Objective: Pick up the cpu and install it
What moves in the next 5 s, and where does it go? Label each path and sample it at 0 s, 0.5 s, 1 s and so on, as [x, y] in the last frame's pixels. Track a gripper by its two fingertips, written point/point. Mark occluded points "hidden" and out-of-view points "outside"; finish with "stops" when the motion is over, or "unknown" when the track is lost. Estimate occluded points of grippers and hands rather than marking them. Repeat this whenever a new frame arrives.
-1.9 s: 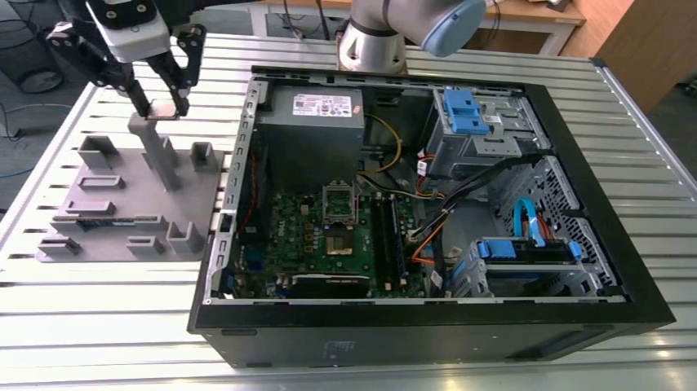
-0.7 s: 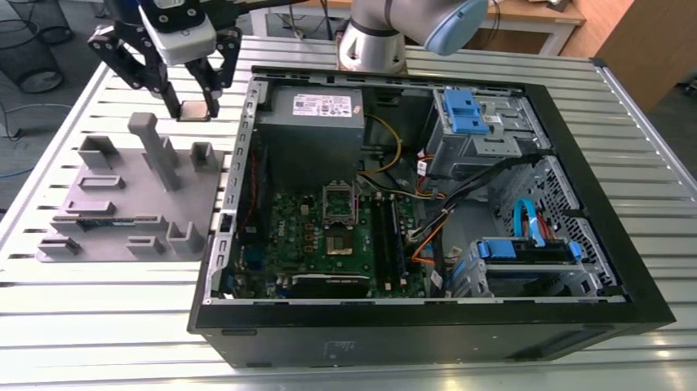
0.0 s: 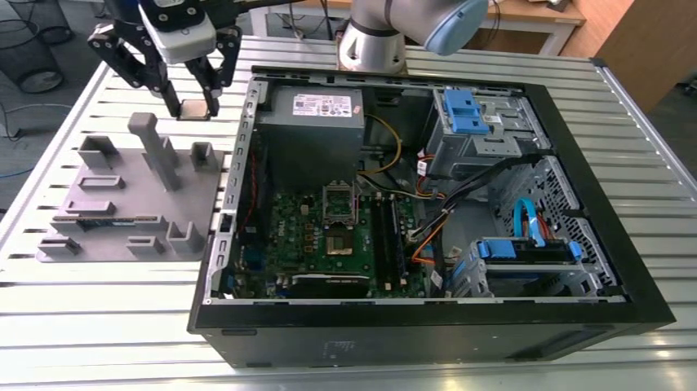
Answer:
square silver CPU chip: [194, 110] [199, 110] [208, 110] [225, 111] [242, 112] [261, 113] [281, 113] [300, 115] [317, 116] [331, 116] [346, 117]
gripper: [216, 119]/[183, 120] [218, 119]/[185, 120] [230, 119]/[197, 120] [245, 119]/[213, 121] [263, 120]/[231, 121] [280, 120]/[248, 122] [298, 121]/[266, 122] [316, 121]/[285, 123] [335, 122]/[304, 123] [352, 122]/[321, 123] [367, 123]/[337, 124]

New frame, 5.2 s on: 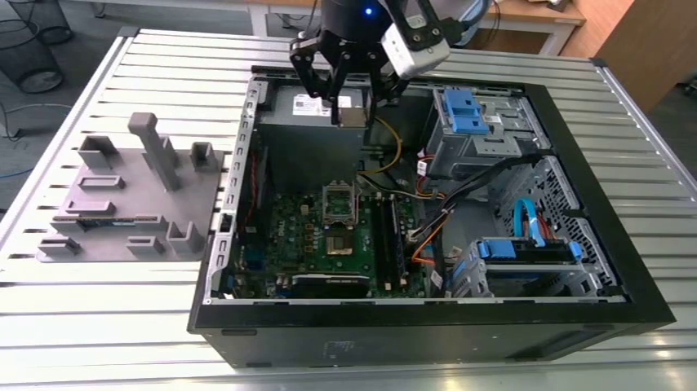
square silver CPU chip: [352, 117] [353, 121] [354, 125] [354, 128] [355, 131] [355, 135] [355, 136] [354, 139] [353, 144] [353, 150] [353, 154]
gripper: [369, 123]/[339, 124] [370, 124]/[340, 125] [371, 129]/[340, 130] [372, 135]/[341, 137] [372, 140]/[341, 141] [372, 141]/[341, 143] [372, 141]/[341, 143] [372, 146]/[341, 147] [371, 151]/[340, 153] [371, 155]/[340, 156] [371, 159]/[340, 161]

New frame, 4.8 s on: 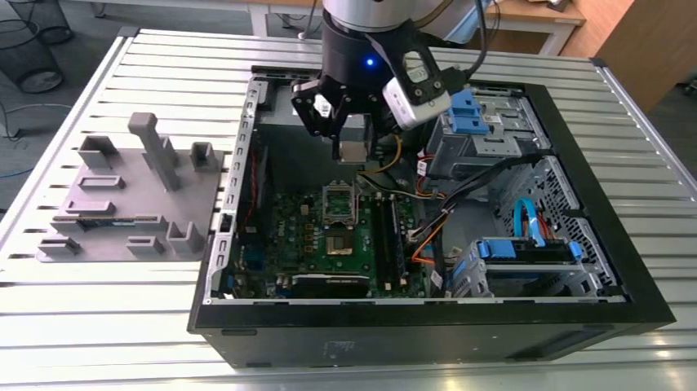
square silver CPU chip: [353, 152] [353, 156] [353, 158] [353, 160] [352, 163] [352, 167] stops
gripper: [371, 157]/[340, 159] [371, 161]/[341, 163] [371, 163]/[340, 165] [371, 164]/[340, 166] [370, 167]/[340, 168] [370, 171]/[340, 172] stops

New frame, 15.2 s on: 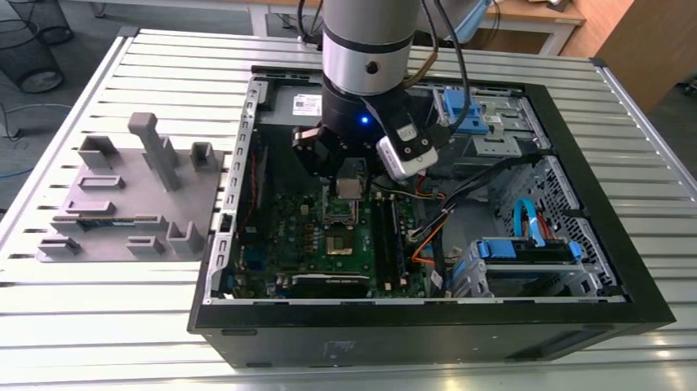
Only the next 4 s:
square silver CPU chip: [348, 189] [347, 190] [346, 192] [345, 194] [345, 195] [344, 198] [344, 204] [344, 212] [344, 218]
gripper: [367, 194]/[339, 195] [365, 195]/[337, 196] [364, 197]/[336, 198] [363, 198]/[335, 199] [363, 199]/[335, 201] [363, 203]/[335, 204] [363, 210]/[335, 211] [363, 217]/[335, 219] [363, 225]/[335, 226]

